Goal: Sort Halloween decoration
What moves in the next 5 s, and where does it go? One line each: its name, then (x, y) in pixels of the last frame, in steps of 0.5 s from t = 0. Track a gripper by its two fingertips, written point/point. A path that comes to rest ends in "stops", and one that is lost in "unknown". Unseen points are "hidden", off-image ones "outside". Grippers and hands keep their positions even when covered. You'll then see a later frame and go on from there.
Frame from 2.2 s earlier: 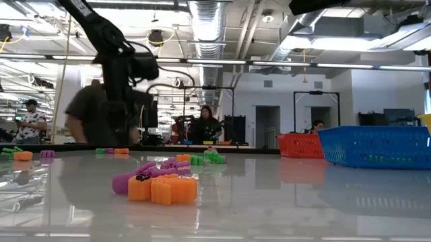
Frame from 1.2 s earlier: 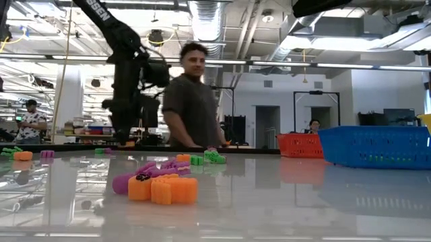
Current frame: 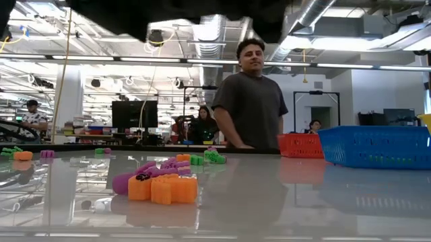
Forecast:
robot's left gripper: outside (316, 39)/(316, 39) (171, 29)/(171, 29) outside outside outside outside (152, 0)/outside (149, 11)/(146, 10) outside outside
robot's right gripper: outside outside outside outside outside outside outside outside outside (304, 6)/(290, 22) outside

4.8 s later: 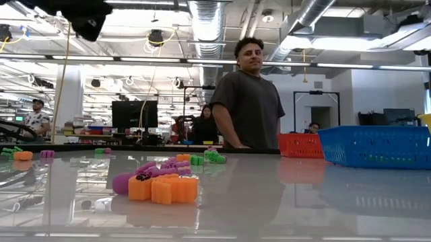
orange toy decoration: hidden hidden hidden hidden hidden hidden hidden hidden hidden (79, 48) (99, 36)
robot's left gripper: (107, 6)/outside outside outside outside outside outside outside outside outside (6, 81)/(6, 81) (95, 35)/(95, 35)
robot's right gripper: outside (113, 23)/(121, 33) (115, 27)/(122, 37) (122, 39)/(128, 48) (127, 48)/(133, 56) (132, 59)/(137, 64) (134, 61)/(138, 66) (135, 62)/(139, 68) (142, 71)/(145, 76) (172, 32)/(172, 41) outside

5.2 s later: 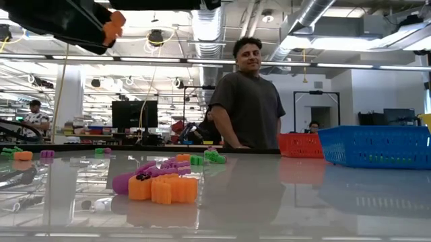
orange toy decoration: (113, 28) (121, 11) (123, 13) (187, 27) hidden hidden hidden hidden hidden hidden hidden
robot's left gripper: (107, 40)/(107, 40) (120, 21)/(120, 21) (125, 26)/(122, 25) (139, 47)/(129, 44) (149, 56)/(141, 58) (178, 42)/(174, 42) (156, 20)/(151, 18) (146, 23)/(141, 21) (147, 25)/(142, 23) (146, 28)/(141, 26) (145, 29)/(140, 27)
robot's right gripper: (116, 5)/(123, 6) (120, 17)/(127, 17) (124, 18)/(125, 18) (177, 30)/(177, 30) outside outside outside outside/(428, 26) (200, 70)/(191, 84) (168, 129)/(164, 132) (165, 182)/(163, 178)

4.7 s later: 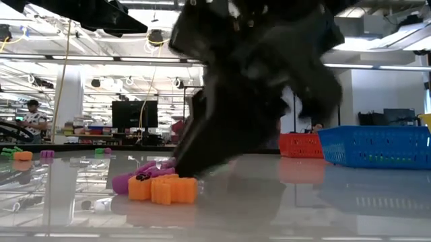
purple toy decoration: (175, 166) (173, 166) (226, 75) (265, 87) hidden hidden hidden hidden hidden hidden hidden
robot's left gripper: (146, 28)/(140, 26) (145, 29)/(140, 27) (145, 30)/(140, 28) (146, 29)/(140, 27) (145, 30)/(139, 28) (145, 30)/(139, 28) (142, 38)/(136, 37) (135, 47)/(130, 46) (132, 51)/(127, 50) (150, 52)/(148, 51) (152, 99)/(149, 100)
robot's right gripper: (172, 177)/(167, 171) (169, 180)/(168, 179) (231, 74)/(230, 75) (271, 88)/(271, 88) (289, 119)/(290, 119) (290, 133)/(298, 132) (244, 94)/(253, 99) (191, 118)/(200, 120) (202, 138)/(211, 140) (200, 142)/(209, 143) (205, 150)/(214, 150)

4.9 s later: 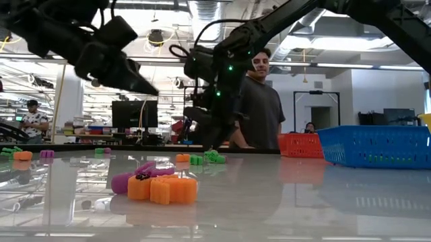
green toy decoration: (210, 155) (210, 155) (210, 155) (208, 152) (210, 128) (273, 86) (346, 94) (369, 142) (373, 157) stops
robot's left gripper: (156, 93)/(153, 93) (151, 100)/(148, 101) (152, 100)/(148, 100) (151, 100)/(148, 100) (149, 104)/(145, 104) (148, 104)/(144, 105) (150, 102)/(146, 103) (153, 98)/(149, 98) (153, 98)/(149, 98) (153, 98)/(149, 98) (99, 100)/(94, 97)
robot's right gripper: (205, 151)/(214, 150) (199, 150)/(209, 149) (201, 151)/(210, 151) (204, 157)/(209, 157) (210, 128)/(211, 128) (265, 67)/(266, 68) (349, 83)/(349, 83) (362, 132)/(362, 132) (361, 144)/(361, 144) (304, 97)/(304, 98) (240, 77)/(240, 80)

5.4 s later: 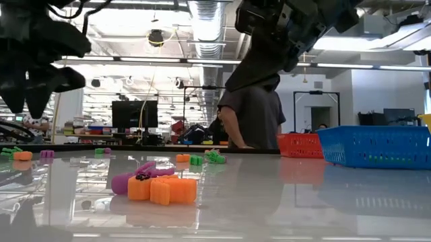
orange toy pumpkin: (23, 156) (27, 153) (31, 149) (54, 129) (150, 44) (228, 1) hidden hidden hidden hidden hidden
robot's left gripper: (37, 117)/(20, 113) (27, 152)/(9, 153) (18, 164)/(7, 165) (45, 140)/(43, 140) (150, 51)/(148, 50) outside outside outside outside outside (373, 72)/(378, 72)
robot's right gripper: (227, 87)/(227, 89) (229, 83)/(229, 85) (230, 83)/(230, 86) (260, 107)/(259, 109) (290, 95)/(289, 97) (307, 60)/(307, 62) (325, 70)/(325, 70) (323, 70)/(323, 70) (322, 70)/(322, 71) (319, 68)/(319, 68) (304, 44)/(306, 44)

